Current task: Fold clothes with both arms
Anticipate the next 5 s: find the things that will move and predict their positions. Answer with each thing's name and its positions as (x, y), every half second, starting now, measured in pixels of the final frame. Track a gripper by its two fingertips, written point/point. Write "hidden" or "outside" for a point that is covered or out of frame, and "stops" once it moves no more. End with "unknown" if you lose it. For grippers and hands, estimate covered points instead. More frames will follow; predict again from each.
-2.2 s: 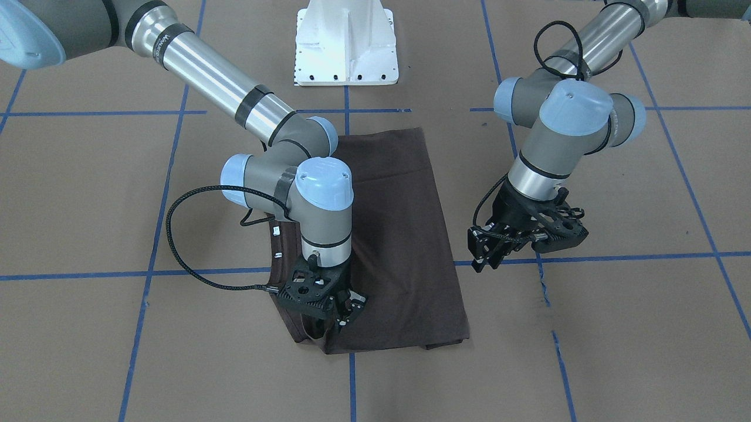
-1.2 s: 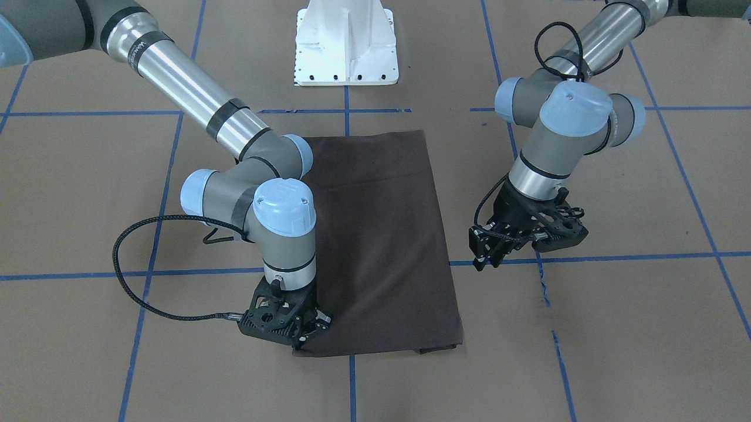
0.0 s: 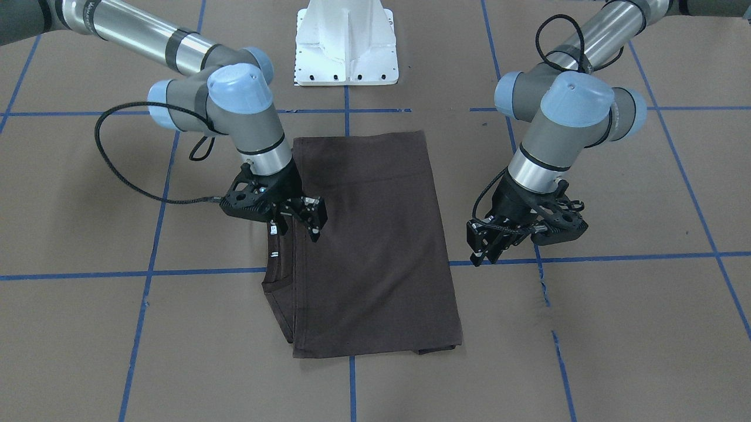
robot's left gripper: (489, 262)/(474, 265) (487, 260)/(472, 262) (487, 259)/(472, 262) (490, 258)/(475, 261) (492, 257)/(477, 260) (492, 257)/(477, 260) (493, 257)/(478, 259) (495, 252)/(481, 254) (492, 246)/(477, 249) (437, 186)/(423, 189) (423, 137)/(410, 142)
robot's right gripper: (314, 238)/(285, 232) (316, 174)/(292, 164) (311, 161)/(291, 150) (307, 154)/(288, 144) (307, 151)/(289, 142) (304, 157)/(287, 147) (303, 159)/(288, 150) (298, 153)/(297, 153) (299, 152)/(298, 151) (295, 140)/(294, 140) (295, 136)/(294, 136)

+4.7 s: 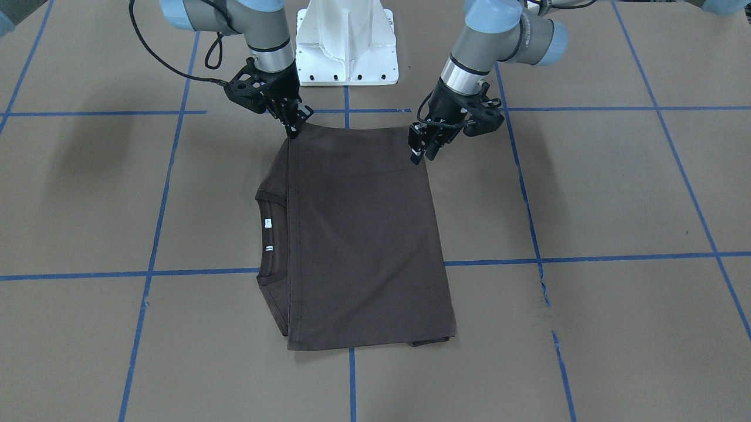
dark brown T-shirt: (354, 240) (353, 238) (353, 238) (353, 238) (352, 232) (351, 226) (344, 200) (337, 174) (337, 191) (338, 209) (338, 219)
robot's left gripper: (428, 162)/(414, 166) (421, 131)/(408, 136) (419, 128)/(407, 133) (417, 129)/(407, 132) (414, 130)/(409, 132) (412, 118)/(411, 118) (412, 74)/(412, 74) (410, 95)/(409, 95) (414, 143)/(414, 143) (418, 207)/(417, 207) (444, 274)/(426, 282)
robot's right gripper: (294, 138)/(293, 138) (295, 136)/(294, 135) (294, 136)/(293, 136) (293, 137)/(292, 136) (293, 137)/(292, 136) (294, 131)/(294, 131) (285, 82)/(284, 81) (277, 96)/(276, 96) (278, 149)/(277, 149) (284, 224)/(283, 223) (281, 307)/(263, 298)

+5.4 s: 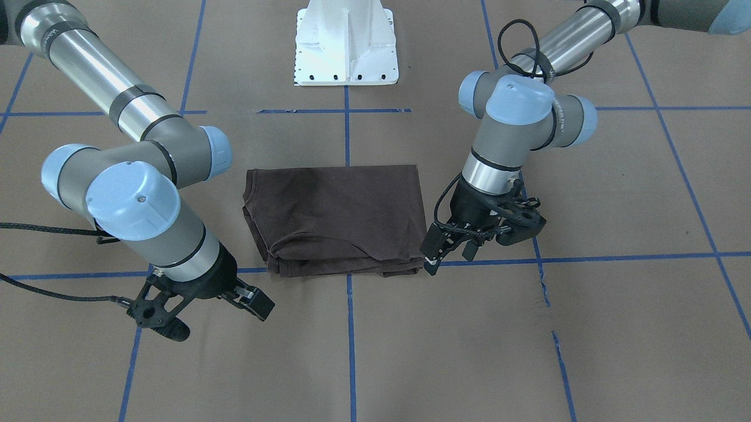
robot's left gripper: (466, 263)/(431, 275) (598, 262)/(552, 257) outside/(748, 242) outside outside outside outside outside outside outside outside
robot's right gripper: (265, 316)/(227, 296) (134, 300)/(88, 295) outside outside outside outside outside outside outside outside outside

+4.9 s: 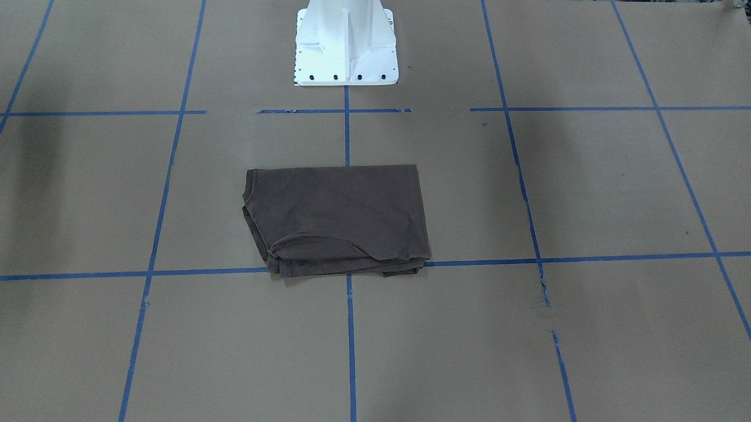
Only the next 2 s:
robot's left gripper: outside outside/(748, 158) outside/(741, 159) outside/(737, 157) outside/(732, 157)

